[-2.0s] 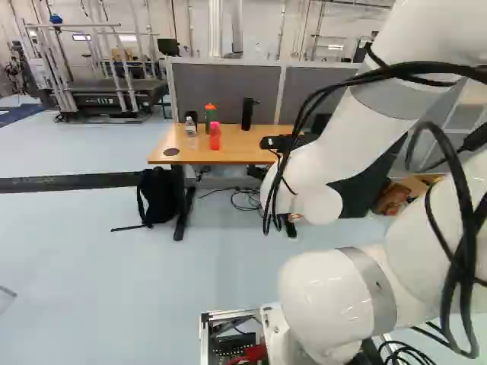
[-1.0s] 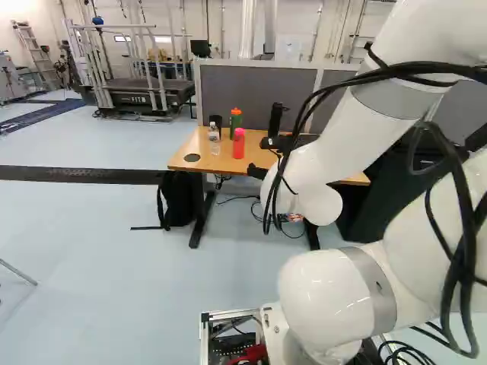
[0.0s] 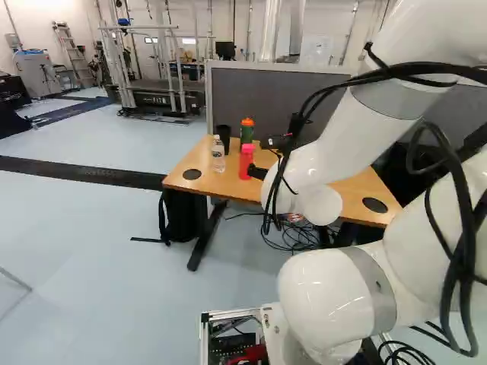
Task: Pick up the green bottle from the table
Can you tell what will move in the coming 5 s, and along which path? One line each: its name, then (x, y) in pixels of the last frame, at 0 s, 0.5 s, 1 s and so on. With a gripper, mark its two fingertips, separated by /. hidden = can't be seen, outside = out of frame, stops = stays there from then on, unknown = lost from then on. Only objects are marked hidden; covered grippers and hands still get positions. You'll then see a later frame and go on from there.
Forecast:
green bottle with orange cap: (247, 136) (241, 141) stops
robot's right gripper: (250, 164)/(283, 163) (250, 163)/(283, 162) (251, 161)/(283, 160) (251, 157)/(282, 156) (251, 152)/(280, 150) (248, 149)/(276, 145) (244, 148)/(271, 142) (243, 149)/(267, 140) (238, 149)/(259, 138) (233, 148)/(252, 138) (228, 146)/(247, 139)

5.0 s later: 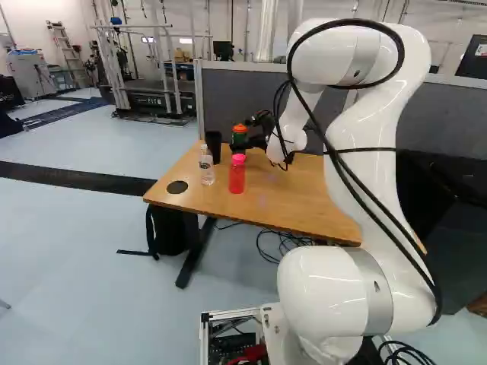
green bottle with orange cap: (239, 143) (239, 143) (240, 142) (241, 139) (245, 133) (251, 128) (258, 127) (266, 130) (272, 134) (276, 138) (276, 138)
robot's right gripper: (228, 146)/(247, 139) (227, 144)/(246, 137) (230, 142)/(239, 139) (230, 140)/(239, 137) (233, 133)/(242, 130) (240, 126)/(250, 124) (246, 124)/(256, 122) (254, 126)/(265, 125) (260, 130)/(272, 129) (263, 134)/(276, 132) (263, 134)/(276, 133)

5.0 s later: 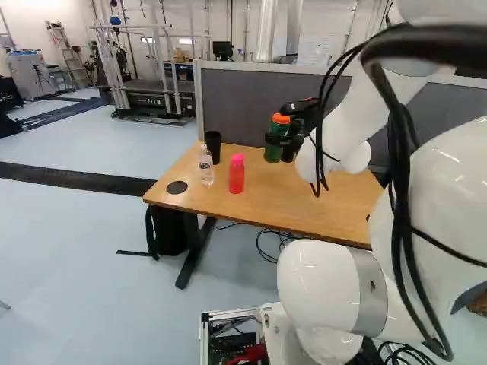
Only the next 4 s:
green bottle with orange cap: (276, 138) (276, 139) (274, 141) (271, 147) (270, 156) (269, 161) (269, 166) stops
robot's right gripper: (263, 134)/(276, 133) (263, 135)/(276, 133) (262, 137)/(275, 135) (259, 141)/(272, 140) (258, 149)/(271, 148) (257, 156)/(272, 156) (258, 161)/(272, 160) stops

